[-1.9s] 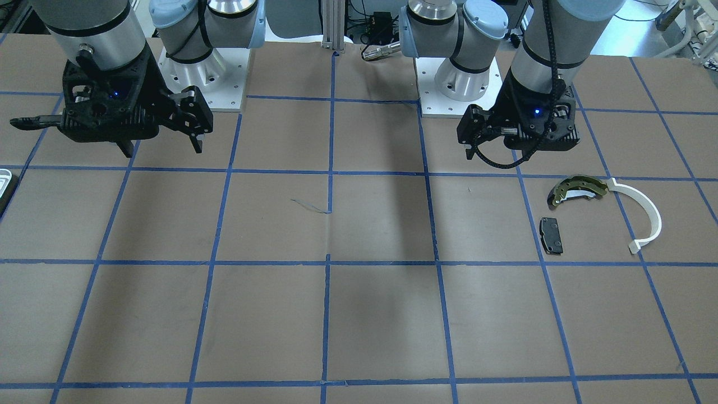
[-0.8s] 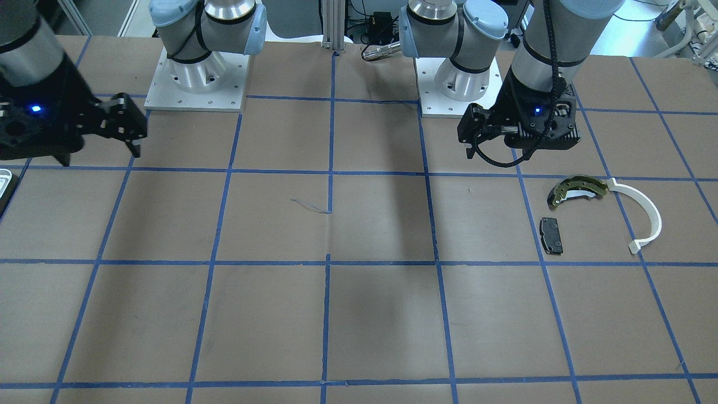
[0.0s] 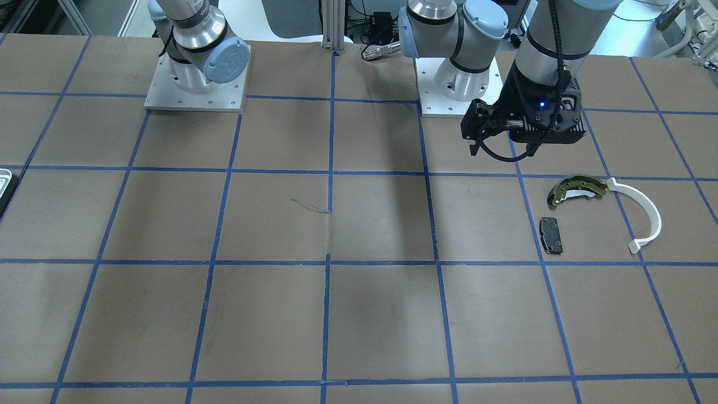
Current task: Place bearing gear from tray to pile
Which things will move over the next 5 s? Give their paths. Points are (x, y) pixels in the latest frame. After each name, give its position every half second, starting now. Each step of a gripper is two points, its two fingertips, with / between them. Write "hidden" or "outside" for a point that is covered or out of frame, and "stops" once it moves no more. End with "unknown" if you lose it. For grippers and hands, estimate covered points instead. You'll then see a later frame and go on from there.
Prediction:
robot's left gripper: (525, 155)/(474, 154) (525, 154)/(474, 153) (528, 157)/(478, 157) (534, 161)/(486, 163) (529, 157)/(482, 159) (532, 157)/(486, 160) (527, 153)/(482, 154) (522, 145)/(474, 144) (516, 130)/(467, 125) (513, 133)/(465, 127) (509, 146)/(462, 141)
robot's right gripper: outside outside outside outside outside outside (67, 211)/(54, 213) (245, 216)/(233, 215) (353, 213)/(343, 212) (365, 214)/(343, 214) (251, 210)/(204, 213)

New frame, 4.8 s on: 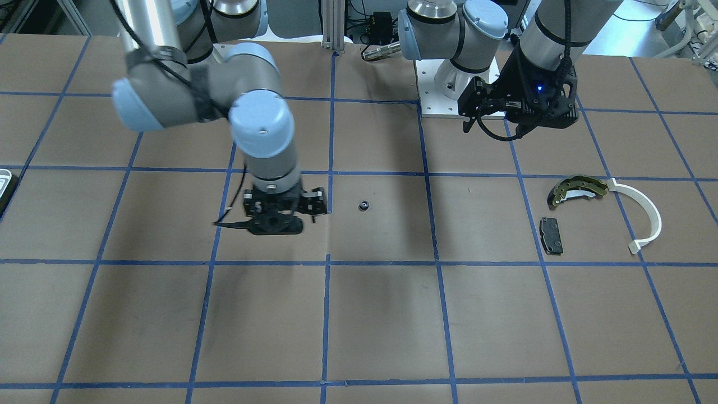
robot's left gripper: (514, 136)/(466, 131) (487, 173)/(443, 168) (431, 190)/(390, 187) (402, 208)/(364, 206) (387, 213)/(352, 212) (382, 210)/(351, 209) (379, 206)/(357, 206) (372, 207)/(363, 207) (387, 211)/(377, 211) (485, 227)/(473, 226) (584, 231)/(574, 230)
robot's right gripper: (317, 219)/(277, 219) (151, 194)/(100, 206) (19, 191)/outside outside outside outside outside outside outside outside (35, 214)/(22, 214)

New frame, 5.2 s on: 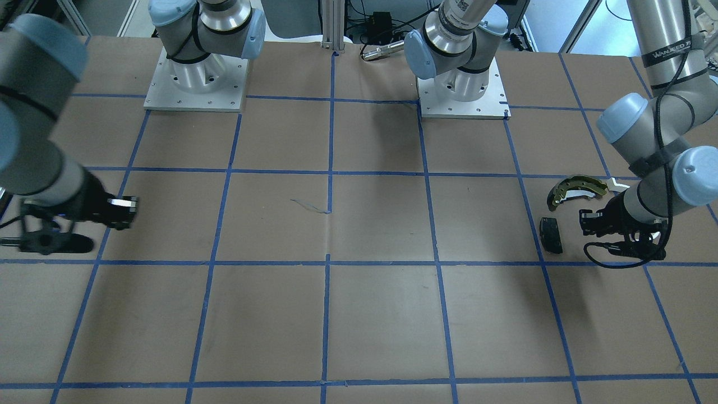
robot's left gripper: (594, 233)/(584, 232) (593, 234)/(584, 233) (592, 230)/(578, 228) (605, 236)/(567, 230) (569, 247)/(528, 244) (479, 244)/(437, 244) (412, 230)/(372, 230) (401, 225)/(363, 224) (400, 223)/(364, 222) (395, 221)/(369, 220) (393, 220)/(371, 219)
robot's right gripper: (124, 222)/(111, 221) (306, 220)/(295, 220) (374, 209)/(365, 209) (383, 214)/(367, 214) (338, 229)/(294, 234) (234, 194)/(178, 197) (202, 168)/(140, 168) (183, 158)/(120, 155) (169, 151)/(107, 148) stops

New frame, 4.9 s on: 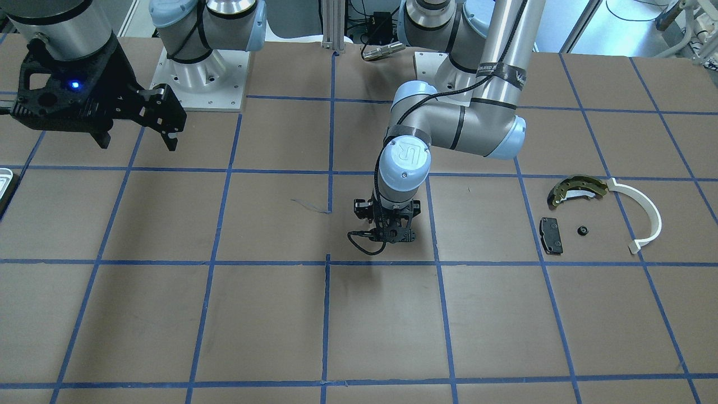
robot's left gripper: (394, 220)/(370, 219) (387, 221)/(379, 220) (410, 223)/(400, 223) (518, 231)/(507, 230) (623, 225)/(613, 224) (622, 230)/(613, 229) (613, 232)/(604, 230) (606, 230)/(598, 229) (603, 231)/(595, 229) stops

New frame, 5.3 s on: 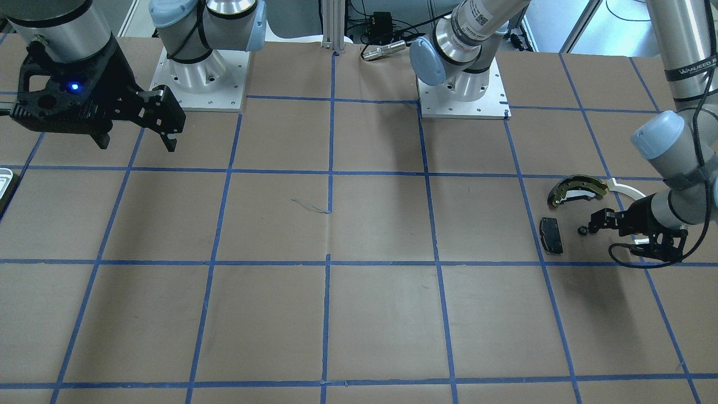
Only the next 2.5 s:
robot's left gripper: (616, 232)/(590, 227) (630, 234)/(598, 231) (604, 241)/(561, 239) (543, 212)/(492, 210) (521, 175)/(469, 169) (517, 161)/(466, 155)

